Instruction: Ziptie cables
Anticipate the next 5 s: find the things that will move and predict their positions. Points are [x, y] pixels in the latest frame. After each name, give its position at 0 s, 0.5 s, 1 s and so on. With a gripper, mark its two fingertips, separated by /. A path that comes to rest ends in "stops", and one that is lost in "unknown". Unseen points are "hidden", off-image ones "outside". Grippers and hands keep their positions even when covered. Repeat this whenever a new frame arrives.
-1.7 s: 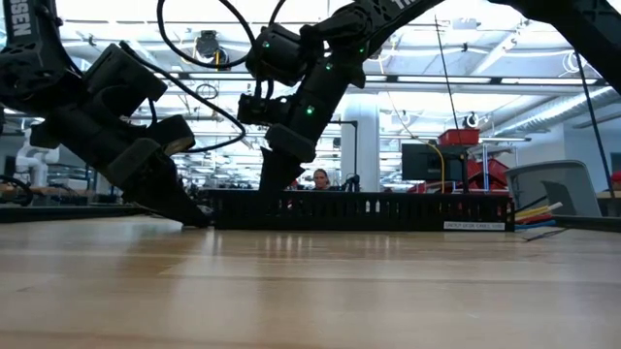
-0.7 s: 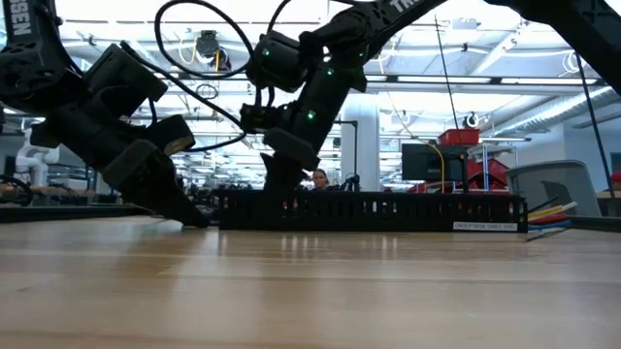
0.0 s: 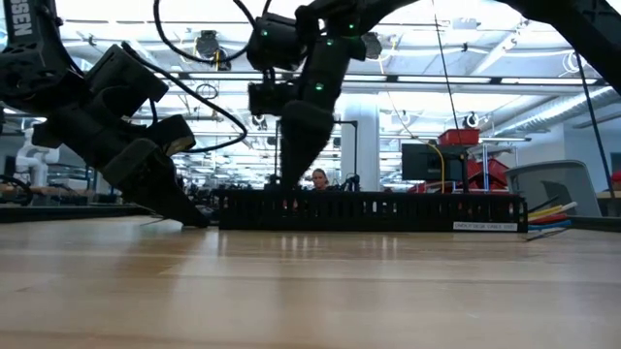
robot's left gripper: [193, 247]/[189, 247] [193, 248]/[189, 247] [193, 248]/[189, 247] [195, 245]/[191, 244] [200, 238]/[196, 238] [203, 235]/[198, 236] [211, 226]/[205, 227] [225, 227]/[220, 233] [235, 227]/[236, 232] [235, 229]/[234, 235] [232, 234]/[230, 238]
robot's right gripper: [278, 191]/[281, 188] [388, 197]/[376, 198] [491, 184]/[480, 180] [499, 194]/[491, 187] [500, 203]/[488, 194] [485, 203]/[476, 194] [480, 203]/[473, 194] [472, 202]/[467, 194] stops

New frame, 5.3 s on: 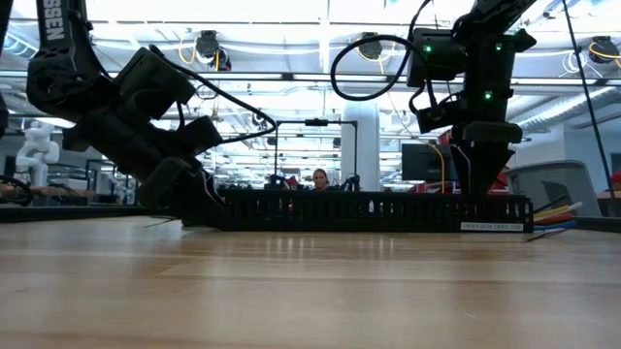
robot's right gripper: [472, 202]/[466, 194] [481, 208]/[473, 199] [476, 205]/[470, 198] [479, 205]/[472, 198] [480, 205]/[473, 198] [483, 205]/[476, 198] [488, 206]/[480, 199] [493, 206]/[483, 199] [497, 206]/[486, 199] [498, 206]/[487, 200] [512, 209]/[498, 201]

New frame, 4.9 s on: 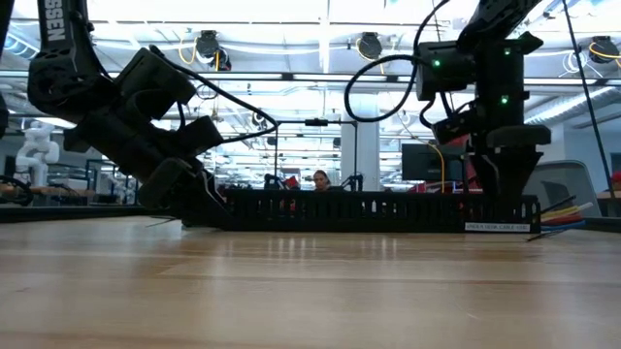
black slotted cable tray: [380, 211] [378, 209] [361, 209] [343, 210] [340, 210] [336, 211] [329, 211] stops
bundle of coloured cables: [414, 215] [416, 214] [399, 213] [377, 215] [375, 215] [373, 215] [364, 216] stops
black zip tie: [180, 219] [180, 213] [160, 211] [137, 212] [133, 212] [118, 215] [92, 219] [83, 220] stops
robot's left gripper: [232, 233]/[229, 238] [233, 230]/[230, 235] [208, 224]/[199, 224] [179, 236]/[168, 239] [189, 222]/[178, 225] [185, 226]/[167, 231] [197, 149]/[153, 112] [217, 35]/[211, 4] [253, 28]/outside [276, 84]/[289, 23] [294, 90]/[308, 28]
robot's right gripper: [505, 209]/[494, 202] [478, 179]/[463, 176] [438, 150]/[430, 149] [416, 145]/[415, 145] [406, 141]/[408, 142] [406, 141]/[408, 142] [399, 139]/[404, 138] [373, 93]/[386, 97] [420, 53]/[431, 59] [454, 58]/[454, 58] [458, 60]/[458, 60]

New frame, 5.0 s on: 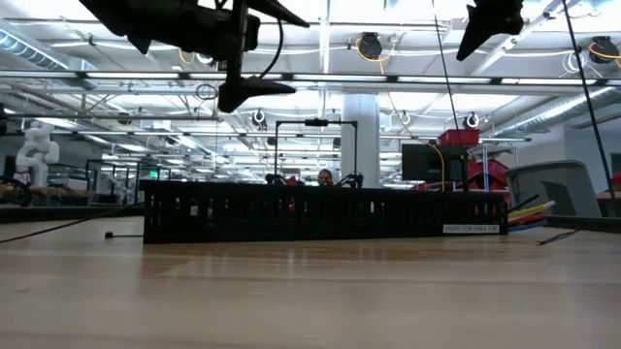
black zip tie: [83, 220] [83, 220] [83, 220] [85, 220] [90, 219] [94, 218] [116, 215] [133, 215] stops
robot's left gripper: [294, 90]/[308, 28] [340, 10]/[340, 7] [406, 77]/[406, 77] [460, 105]/[460, 105] [349, 252]/[349, 252] [239, 258]/[239, 258] [143, 228]/[143, 228] [142, 203]/[142, 203] [140, 60]/[140, 60] [133, 38]/[133, 38] [136, 12]/[136, 12]
robot's right gripper: [458, 60]/[458, 60] [458, 60]/[458, 60] [467, 96]/[467, 96] [472, 115]/[472, 115] [476, 116]/[476, 116] [477, 117]/[477, 117] [470, 114]/[470, 114] [467, 113]/[467, 113] [450, 94]/[450, 94] [429, 60]/[429, 60] [432, 60]/[432, 60]

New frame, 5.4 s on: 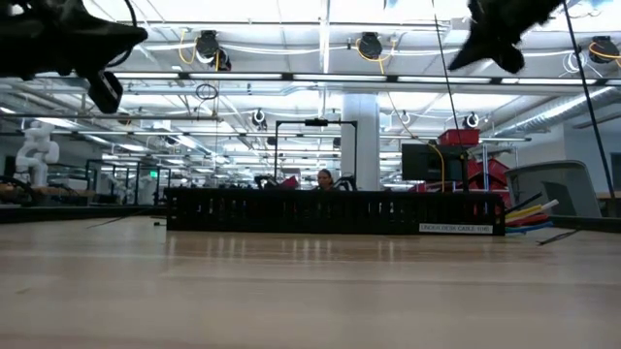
robot's left gripper: [146, 36]/[146, 36] [158, 56]/[158, 56] [152, 69]/[152, 69] [133, 30]/[133, 30] [146, 81]/[146, 81] [150, 78]/[150, 78] [150, 82]/[150, 82] [142, 146]/[142, 146] [142, 148]/[142, 148] [143, 168]/[143, 168] [144, 171]/[144, 171]
robot's right gripper: [444, 64]/[444, 64] [492, 83]/[492, 83] [467, 96]/[467, 96] [475, 76]/[475, 76] [483, 105]/[483, 105] [478, 91]/[478, 91] [478, 119]/[478, 119] [477, 137]/[477, 137] [480, 149]/[480, 149] [483, 165]/[483, 165] [481, 151]/[481, 151]

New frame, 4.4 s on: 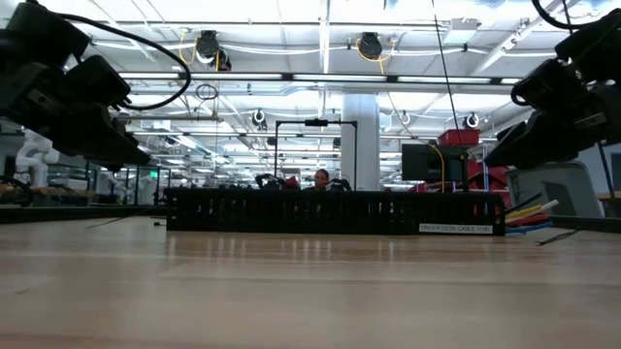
robot's left gripper: [143, 168]/[143, 168] [144, 168]/[144, 168] [153, 134]/[153, 134] [153, 77]/[153, 77] stops
robot's right gripper: [483, 166]/[483, 166] [483, 165]/[483, 165] [483, 74]/[483, 74] stops

